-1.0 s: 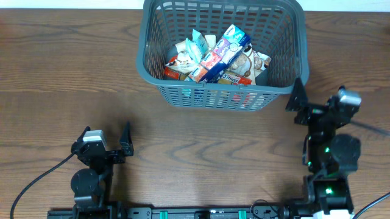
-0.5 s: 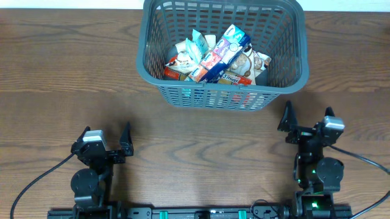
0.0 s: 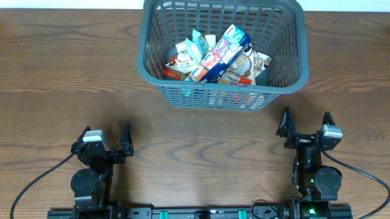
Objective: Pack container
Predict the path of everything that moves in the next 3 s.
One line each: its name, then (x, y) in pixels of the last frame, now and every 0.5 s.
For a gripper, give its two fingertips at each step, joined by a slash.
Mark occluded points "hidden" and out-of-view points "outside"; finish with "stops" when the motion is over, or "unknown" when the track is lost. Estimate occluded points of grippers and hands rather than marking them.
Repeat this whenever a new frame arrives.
robot's right gripper: (290, 108)/(323, 112) (284, 115)/(316, 119) (274, 124)/(305, 124) stops

